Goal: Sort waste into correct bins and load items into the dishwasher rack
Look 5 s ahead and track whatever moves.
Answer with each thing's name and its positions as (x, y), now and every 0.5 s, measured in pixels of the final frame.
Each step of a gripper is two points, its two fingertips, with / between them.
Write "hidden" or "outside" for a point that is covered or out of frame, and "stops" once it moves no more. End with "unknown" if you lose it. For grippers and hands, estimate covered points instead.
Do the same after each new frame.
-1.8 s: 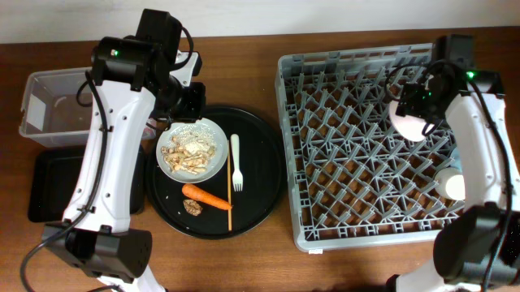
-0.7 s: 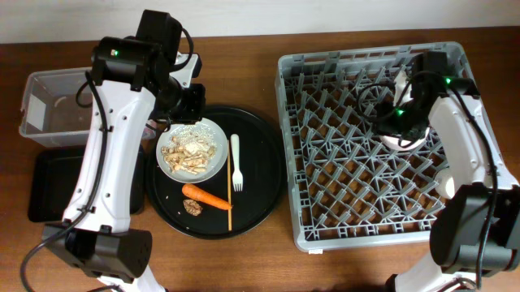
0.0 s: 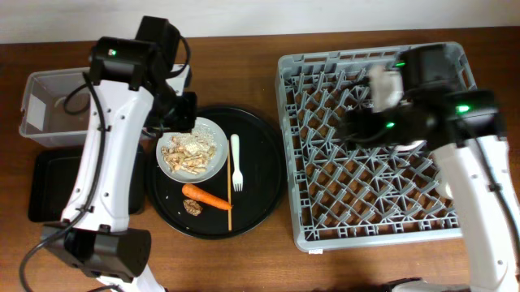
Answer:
white plastic fork: (236, 163) (236, 163) (239, 162) (280, 155) (312, 154) (307, 176) stops
wooden chopstick: (229, 185) (229, 185) (229, 185) (227, 186) (226, 187) (226, 187) (228, 186) (238, 184) (249, 172) (305, 167) (299, 177)
robot's left gripper: (174, 130)/(191, 130) (115, 132)/(134, 126) (115, 132)/(134, 126) (115, 132)/(134, 126) (115, 132)/(134, 126) (115, 132)/(134, 126) (115, 132)/(134, 126) (115, 132)/(134, 126) (115, 132)/(134, 126) (114, 132)/(135, 125) (157, 120)/(180, 116)
robot's right gripper: (338, 133)/(373, 130) (224, 162)/(249, 150) (236, 165)/(249, 161) (254, 159)/(256, 159) (307, 159)/(307, 159) (278, 138)/(298, 138) (221, 184)/(240, 183) (237, 184)/(243, 184) (254, 162)/(254, 162) (307, 157)/(311, 156) (372, 129)/(416, 138)

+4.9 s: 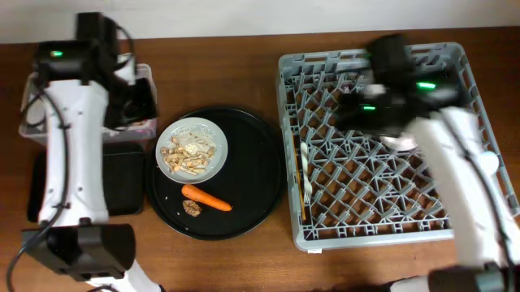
light grey plate: (192, 150) (192, 150) (189, 152) (184, 157) (176, 156) (146, 161) (109, 166) (108, 163) (100, 154) (92, 148) (90, 145)
rice and food scraps: (188, 151) (188, 151) (186, 153) (182, 158) (174, 157) (145, 163) (104, 173) (97, 182) (100, 183) stops
robot's left gripper: (131, 122)/(153, 116) (221, 148)/(244, 150) (222, 161)/(234, 162) (218, 160)/(218, 160) (212, 152)/(212, 152) (181, 149)/(181, 149) (138, 146)/(138, 146) (118, 136)/(118, 136) (94, 131)/(94, 131) (86, 130)/(86, 130) (83, 129)/(83, 129)
robot's right gripper: (336, 121)/(370, 125) (392, 140)/(437, 154) stops

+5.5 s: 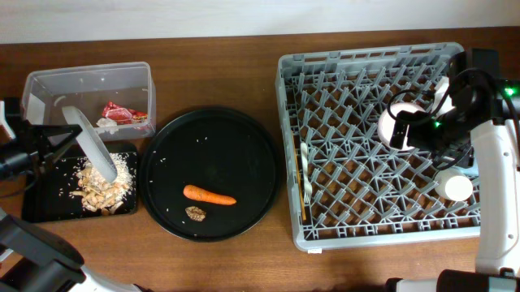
light grey plate: (89, 144) (102, 143) (165, 136) (209, 145) (218, 153) (217, 153) (225, 148) (264, 123) (303, 98) (345, 90) (354, 94)
robot's left gripper: (81, 127)/(81, 127) (78, 127)/(78, 127) (193, 123)/(193, 123) (239, 152)/(248, 153) (149, 141)/(163, 137) (101, 156)/(114, 148) (105, 160)/(119, 152) stops
robot's right gripper: (392, 143)/(437, 156) (392, 143)/(437, 156) (391, 144)/(437, 157) (391, 144)/(436, 158) (332, 143)/(372, 143) (222, 158)/(257, 145) (237, 163)/(259, 159) (247, 160)/(247, 160) (284, 107)/(284, 107) (383, 83)/(383, 83) (318, 111)/(335, 107)

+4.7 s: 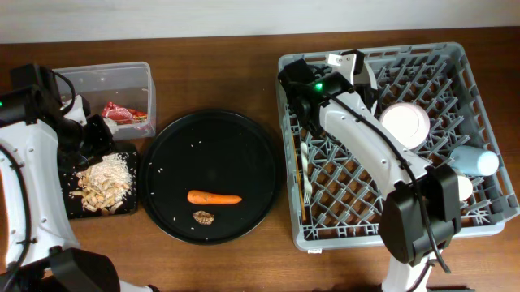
light grey plate: (363, 91) (347, 97) (331, 103) (325, 105) stops
brown walnut-like scrap: (203, 217) (203, 217) (203, 217) hidden hidden hidden (71, 202) (71, 202) (71, 202) (71, 202) hidden
orange carrot: (214, 198) (214, 198) (214, 198) (214, 198) (214, 198) (214, 198) (214, 198) (214, 198) (214, 198) (194, 197) (107, 199)
robot's left gripper: (105, 159)/(119, 151) (105, 159)/(119, 151) (174, 198)/(192, 189) (196, 225)/(211, 217) (162, 198)/(167, 194) (74, 203)/(76, 198) (70, 192)/(78, 178) (207, 203)/(227, 180) (203, 213)/(221, 190) (197, 201)/(203, 196) (74, 196)/(77, 187)
robot's right gripper: (377, 95)/(377, 95) (288, 126)/(324, 117) (376, 127)/(427, 133) (384, 128)/(434, 135) (384, 130)/(434, 136) stops

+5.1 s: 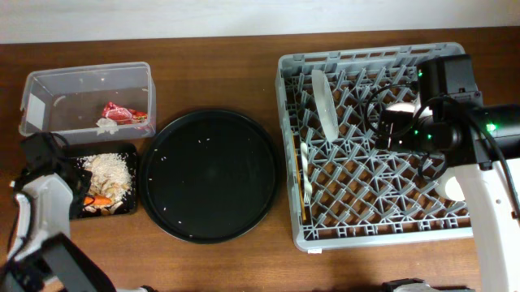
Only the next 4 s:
orange carrot: (86, 200) (91, 203) (89, 209) hidden (85, 211) stops
robot's left gripper: (75, 203)/(78, 195) (71, 207)/(85, 182) (148, 185)/(189, 172) (107, 208)/(158, 199) (108, 239)/(157, 223) (108, 240)/(157, 223) (108, 240)/(157, 224) (105, 235)/(154, 219) (138, 185)/(181, 184)
robot's right gripper: (384, 133)/(434, 140) (384, 134)/(434, 141) (356, 131)/(401, 134) (372, 159)/(416, 162) (378, 201)/(424, 201) (368, 173)/(413, 166) (359, 179)/(401, 174) stops

